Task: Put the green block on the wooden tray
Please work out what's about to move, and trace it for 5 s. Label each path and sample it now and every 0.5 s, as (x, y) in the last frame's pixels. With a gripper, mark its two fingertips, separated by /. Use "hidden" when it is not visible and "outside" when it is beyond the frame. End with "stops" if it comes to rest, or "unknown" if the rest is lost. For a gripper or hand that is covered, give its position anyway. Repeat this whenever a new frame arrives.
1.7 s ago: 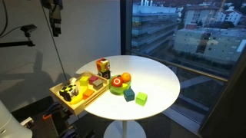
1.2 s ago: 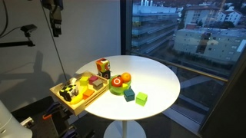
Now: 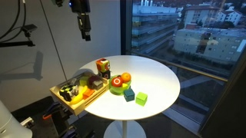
gripper: (88, 41)/(85, 39) (104, 49)/(100, 45) (119, 61)/(115, 56) (127, 71)/(123, 64) (129, 74)/(125, 67) (129, 74)/(125, 67) (130, 77)/(126, 70) (138, 81)/(130, 74) (146, 84)/(134, 78) (150, 88)/(136, 82) (149, 90)/(135, 85)

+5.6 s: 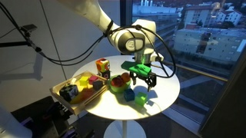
light green block: (141, 99) (141, 99) (141, 99) (142, 99) (143, 98) (144, 96) (141, 92) (132, 88) (120, 85) (112, 82) (110, 80)
gripper: (148, 91)/(135, 85) (149, 91)/(136, 86) (149, 94)/(137, 89) (149, 95)/(137, 91) (148, 97)/(140, 94) (151, 94)/(143, 91) (148, 89)/(140, 86) (138, 85)/(130, 83) (126, 81)/(118, 80) (117, 78)/(109, 77) (116, 77)/(108, 76)

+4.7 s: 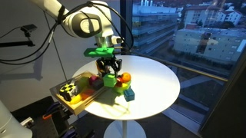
light green block: (110, 80) (110, 80) (109, 80) (104, 77) (98, 76) (91, 77) (85, 78) (85, 82) (87, 83) stops
gripper: (116, 77)/(108, 76) (116, 77)/(108, 76) (115, 77)/(107, 76) (110, 73)/(102, 73) (103, 74)/(95, 74) (95, 76)/(87, 78) (90, 74)/(82, 75) (89, 73)/(80, 74) (94, 69)/(82, 69) (97, 58)/(86, 58) (90, 52)/(78, 51)

